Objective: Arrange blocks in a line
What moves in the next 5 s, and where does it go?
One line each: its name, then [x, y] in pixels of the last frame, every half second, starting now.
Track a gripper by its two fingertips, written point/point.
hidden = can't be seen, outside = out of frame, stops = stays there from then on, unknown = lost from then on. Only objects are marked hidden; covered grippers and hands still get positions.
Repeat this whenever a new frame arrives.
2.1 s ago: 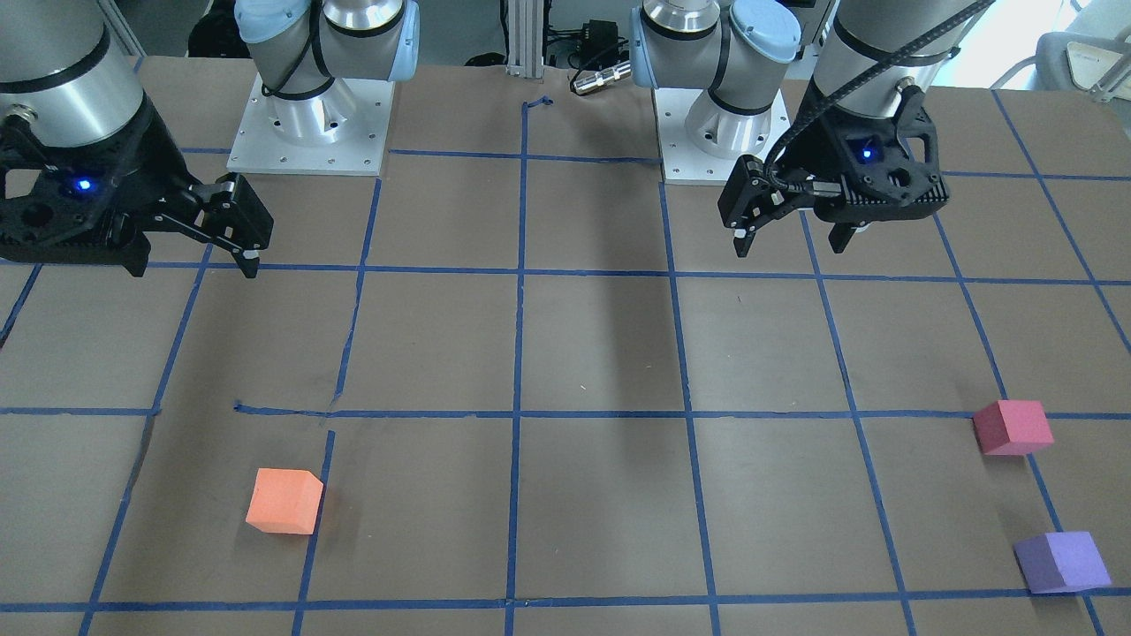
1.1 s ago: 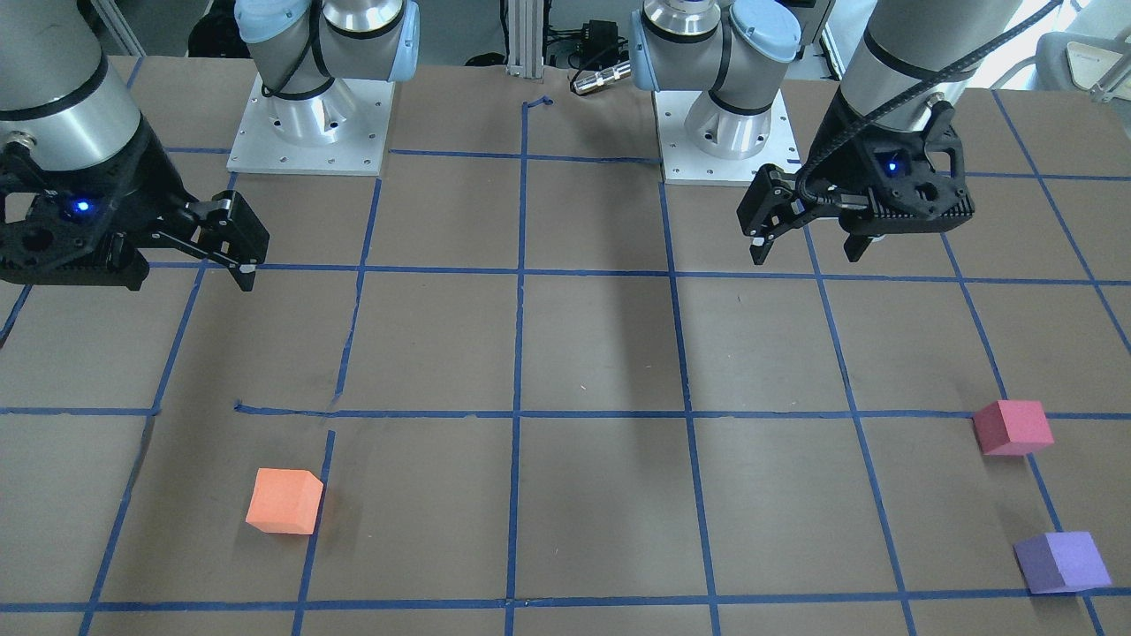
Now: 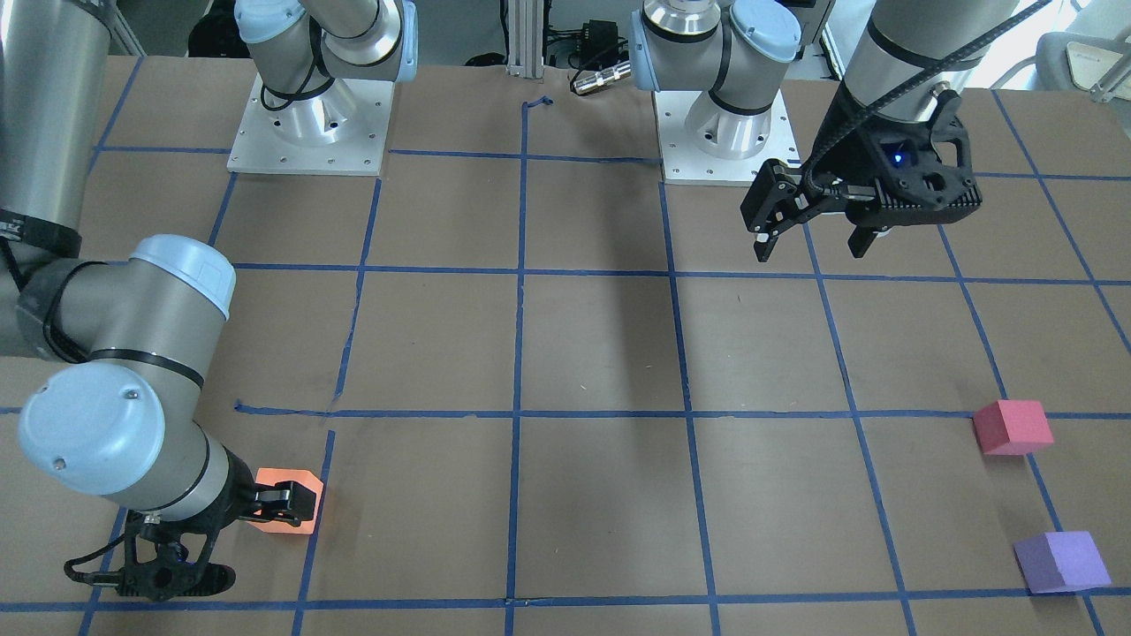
orange block: [285, 500] [285, 500] [298, 503] [313, 507] [386, 504] [492, 496] [526, 495] [531, 492] [535, 490] stops
robot's right gripper: [296, 518]/[215, 519] [313, 514]/[238, 515] [315, 504]/[256, 505] [305, 509]/[258, 509] [410, 503]/[362, 502] [535, 503]/[490, 500] [554, 503]/[511, 501] [567, 491]/[525, 489] [563, 488]/[522, 487] [563, 489]/[521, 489] [567, 490]/[503, 490]

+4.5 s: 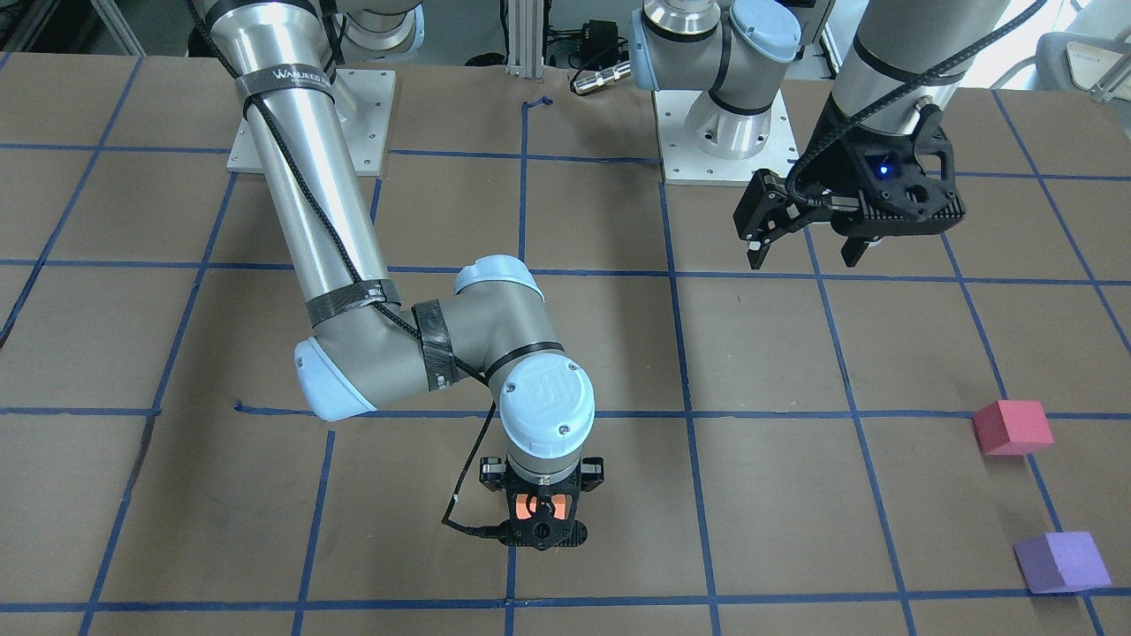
robot's left gripper: [841, 261]/[756, 264] [841, 265]/[756, 267] [839, 267]/[754, 269] [838, 271]/[753, 273] [835, 324]/[752, 328] [787, 420]/[706, 422] [674, 480]/[596, 476] [611, 506]/[535, 498] [583, 511]/[510, 501] [579, 502]/[510, 492] [580, 499]/[513, 490]
robot's right gripper: [563, 489]/[521, 489] [567, 490]/[503, 490] [570, 479]/[497, 479] [445, 420]/[357, 426] [267, 309]/[161, 316] [271, 262]/[171, 268] [282, 254]/[183, 262] [279, 246]/[180, 253] [284, 252]/[185, 261] stops

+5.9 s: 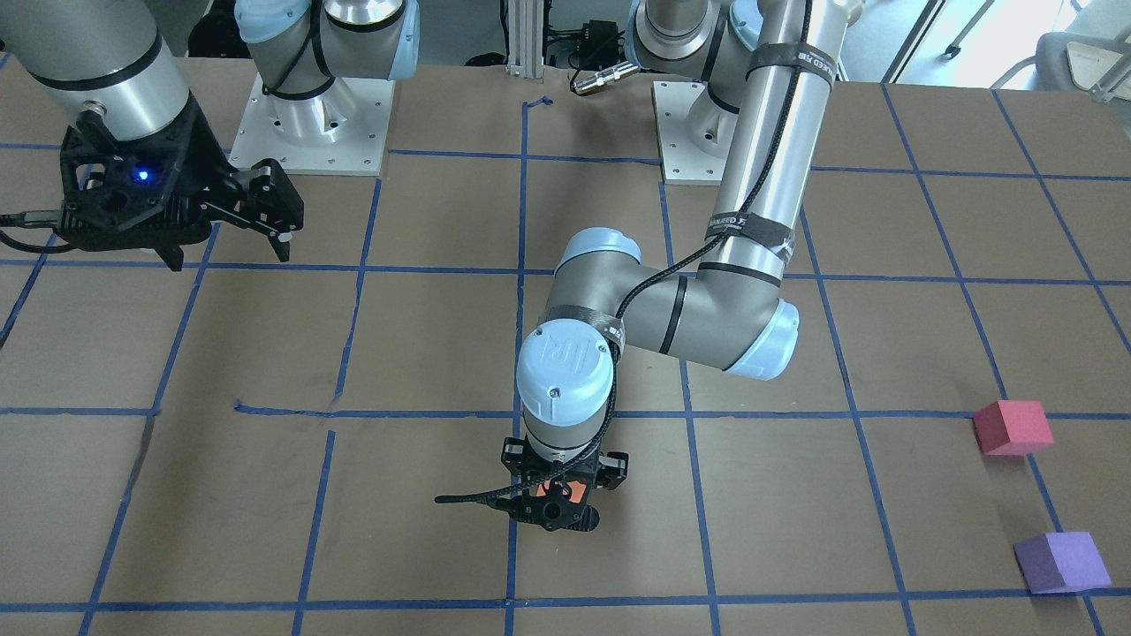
orange block: [560, 481] [723, 486] [886, 492] [1010, 496] [1026, 493] [1043, 491] [1052, 490] [1040, 492] stops
robot's left gripper: [584, 487]/[546, 482] [693, 510]/[651, 511] [911, 513]/[871, 525] [1028, 491]/[991, 501] [1055, 498]/[1017, 502] [1068, 490]/[1032, 493] [1059, 490]/[1024, 492] [1044, 496]/[1010, 497] stops

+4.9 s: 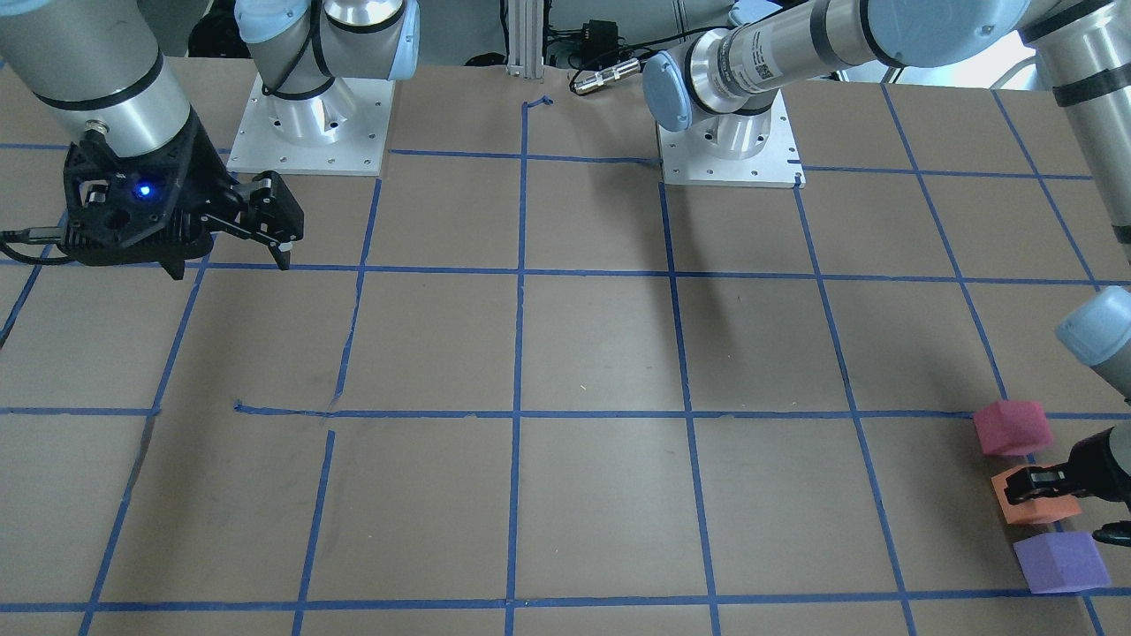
robot's left gripper: [1044, 496]/[1009, 498] [1067, 489]/[1005, 492] [1104, 453]/[1035, 455] [1112, 371]/[1033, 372] [1031, 298]/[945, 302] [868, 286]/[782, 290] [812, 254]/[728, 258] [811, 251]/[729, 255] [820, 255]/[737, 260] stops

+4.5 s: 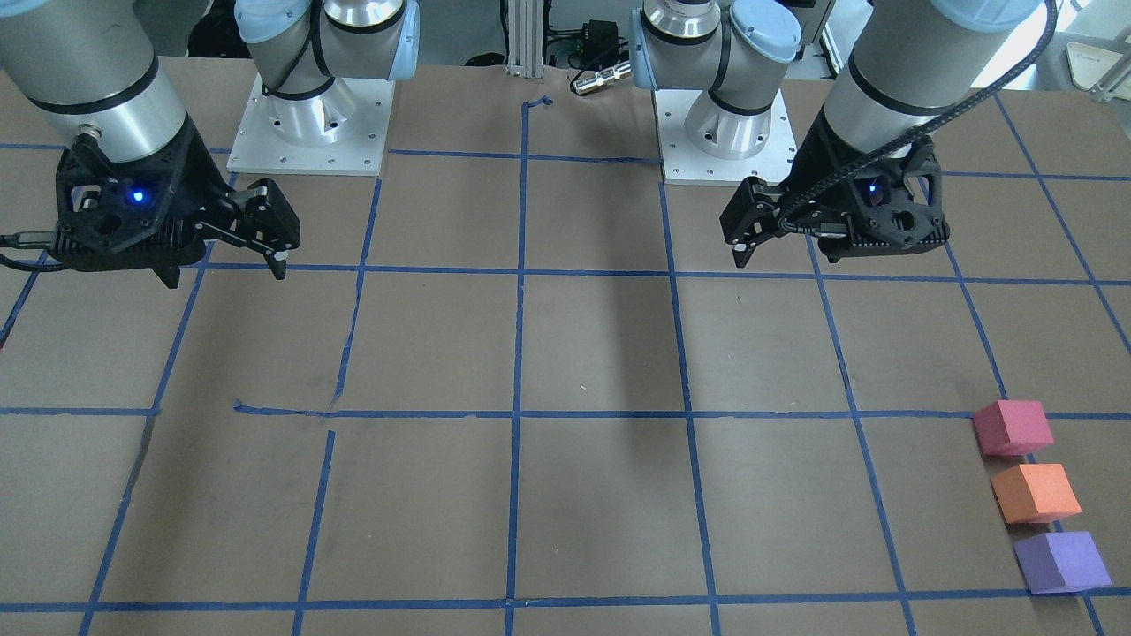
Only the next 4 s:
robot's right gripper: [280, 274]/[182, 282] [275, 277]/[175, 286] [265, 283]/[163, 292] stops

